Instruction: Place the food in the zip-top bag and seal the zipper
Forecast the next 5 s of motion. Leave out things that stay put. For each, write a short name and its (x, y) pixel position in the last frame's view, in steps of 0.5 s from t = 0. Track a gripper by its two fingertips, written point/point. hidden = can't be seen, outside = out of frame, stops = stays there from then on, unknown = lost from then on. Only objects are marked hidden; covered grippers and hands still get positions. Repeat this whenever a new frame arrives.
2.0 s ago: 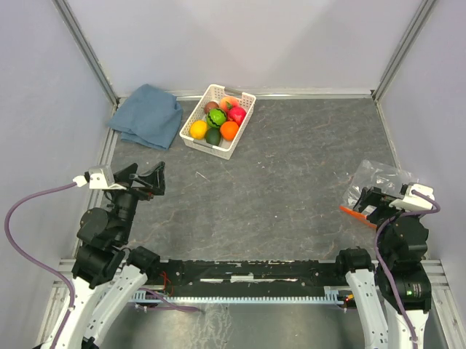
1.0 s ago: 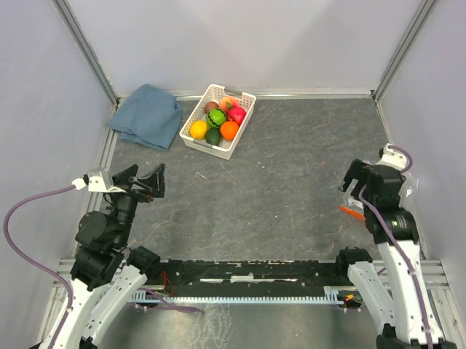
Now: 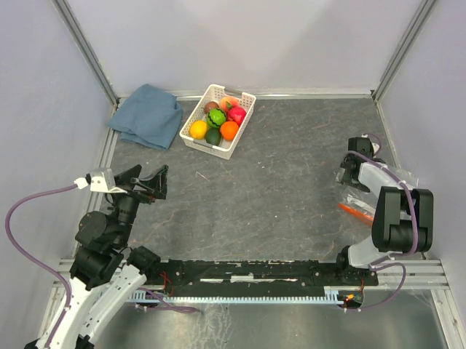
clear zip-top bag with orange zipper: (377, 194) (372, 191) (347, 182) (307, 172) (294, 170) (293, 169) (293, 169) (285, 170) stops
robot's left gripper: (141, 164)/(166, 164) (143, 164)/(167, 165) (159, 159)/(183, 164) (167, 165)/(190, 169) (168, 167)/(191, 171) (170, 168)/(193, 172) (172, 169)/(194, 174) (172, 169)/(195, 174) (177, 171)/(199, 173) (191, 183)/(210, 181) (194, 189)/(211, 185)
robot's right gripper: (345, 183)/(362, 189) (348, 184)/(348, 184) (318, 181)/(318, 181) (276, 168)/(276, 168) (265, 164)/(275, 166) (304, 167)/(324, 172) (306, 187)/(326, 193) (287, 193)/(307, 198) (280, 196)/(301, 193) (268, 196)/(285, 182) (269, 195)/(277, 185)

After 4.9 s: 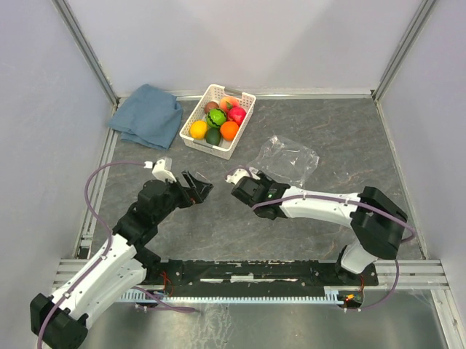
clear zip-top bag with orange zipper: (282, 171) (282, 171) (282, 171) (273, 171) (268, 170) (263, 170) (258, 171) (257, 170) (253, 173) (251, 172) (251, 169)
robot's left gripper: (193, 189)/(211, 185) (195, 190)/(212, 185) (195, 191)/(212, 186) (195, 190)/(211, 185) (206, 186)/(218, 181) (222, 185)/(233, 181) (232, 183)/(238, 180) (232, 184)/(233, 184) (233, 184)/(233, 184) (233, 182)/(233, 182) (226, 183)/(226, 183)
robot's right gripper: (269, 195)/(277, 185) (271, 195)/(275, 188) (273, 189)/(273, 188) (271, 177)/(271, 177) (265, 181)/(265, 181) (252, 183)/(252, 183) (250, 184)/(250, 184) (257, 179)/(257, 179) (246, 182)/(251, 180) (239, 187)/(247, 183) (263, 173)/(264, 173)

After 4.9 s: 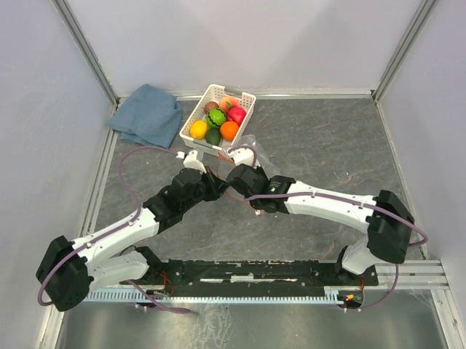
clear zip-top bag with orange zipper: (250, 171) (254, 162) (254, 170) (255, 169) (259, 167) (276, 160) (285, 154) (284, 154) stops
robot's left gripper: (228, 184)/(228, 184) (225, 179)/(225, 179) (234, 181)/(234, 181) (233, 182)/(233, 182) (233, 182)/(234, 182) (227, 164)/(243, 163) (208, 143)/(225, 138) (207, 129)/(225, 127) (204, 138)/(219, 138) (205, 138)/(221, 138) (206, 141)/(220, 141)
robot's right gripper: (256, 179)/(258, 178) (276, 165)/(278, 165) (262, 176)/(266, 174) (270, 173)/(270, 173) (283, 167)/(283, 167) (291, 160)/(291, 160) (296, 154)/(296, 154) (295, 157)/(295, 157) (295, 158)/(295, 158) (294, 159)/(294, 159) (293, 161)/(293, 161)

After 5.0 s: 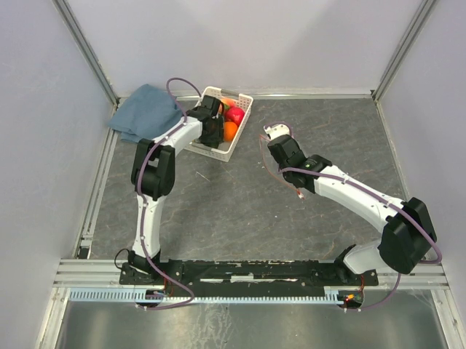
clear zip-top bag with orange zipper: (282, 157) (281, 159) (279, 161) (276, 162) (273, 164) (272, 163) (270, 166) (268, 168) (268, 171) (265, 172) (264, 173)
dark green avocado: (211, 140) (211, 143) (220, 148) (243, 156) (251, 158) (247, 165) (248, 163) (245, 158) (244, 162) hidden hidden
robot's left gripper: (205, 142)/(219, 142) (202, 133)/(217, 131) (213, 145)/(227, 141) (239, 155)/(251, 152) (248, 157)/(259, 153) (241, 164)/(254, 159) (243, 161)/(256, 157) (239, 156)/(252, 151) (236, 163)/(249, 158) (228, 161)/(243, 157) (225, 162)/(241, 159)
robot's right gripper: (293, 161)/(293, 161) (291, 161)/(291, 161) (285, 163)/(285, 163) (279, 166)/(279, 166) (270, 167)/(270, 167) (266, 164)/(266, 164) (259, 168)/(259, 168) (256, 169)/(256, 169) (254, 171)/(254, 171) (254, 171)/(254, 171) (260, 169)/(260, 169)

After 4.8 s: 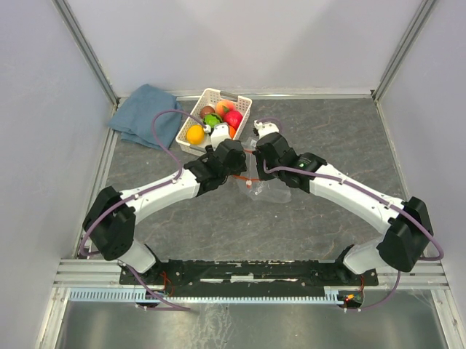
dark green avocado: hidden (238, 164) (236, 167) (240, 163) (241, 165) (249, 174) (272, 182) (274, 183) (274, 183) (273, 182) (271, 177)
robot's left gripper: (224, 162)/(241, 159) (225, 157)/(241, 154) (225, 161)/(241, 158) (227, 158)/(241, 155) (234, 165)/(249, 161) (232, 169)/(248, 165) (224, 164)/(243, 159) (220, 169)/(235, 166) (231, 166)/(231, 166) (234, 162)/(234, 162) (236, 162)/(236, 162)
robot's right gripper: (260, 169)/(260, 169) (259, 170)/(259, 170) (256, 169)/(256, 169) (255, 169)/(255, 169) (254, 170)/(254, 170) (252, 169)/(252, 169) (252, 169)/(252, 169) (252, 170)/(252, 170) (256, 171)/(258, 170) (266, 160)/(266, 160) (259, 163)/(262, 162)

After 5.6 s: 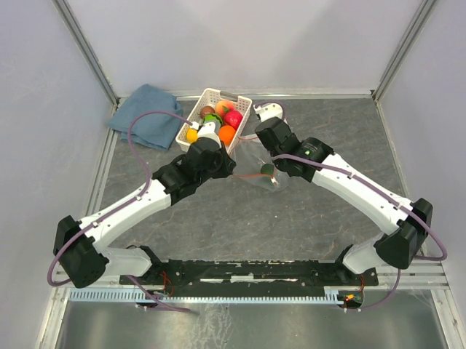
clear zip-top bag with orange zipper: (261, 163) (268, 159) (276, 156) (280, 155) (281, 155) (282, 155) (282, 155) (281, 155) (277, 156) (272, 159) (267, 162)
dark green avocado: (268, 172) (276, 173) (284, 175) (289, 178) (290, 179) (291, 179) (291, 179) (291, 179) hidden hidden hidden
orange fruit: (226, 135) (226, 135) (226, 135) (226, 135) (226, 135) (226, 135) (223, 137) (218, 136) (221, 138) (230, 146) (240, 153)
small green striped watermelon: (213, 122) (213, 122) (213, 122) (213, 122) hidden hidden hidden hidden hidden hidden (213, 139)
robot's left gripper: (234, 163)/(234, 163) (237, 161)/(241, 161) (231, 156)/(249, 154) (205, 143)/(224, 136) (212, 135)/(230, 129) (216, 139)/(233, 133) (216, 139)/(233, 134) (209, 138)/(226, 132) (206, 141)/(223, 135) (218, 149)/(233, 144) (234, 157)/(249, 153)
robot's right gripper: (281, 145)/(281, 145) (290, 142)/(290, 142) (295, 142)/(295, 142) (297, 144)/(297, 144) (297, 145)/(297, 145) (296, 146)/(296, 146) (295, 147)/(295, 147) (293, 149)/(293, 149) (286, 152)/(286, 152) (275, 156)/(275, 156) (267, 157)/(267, 157)

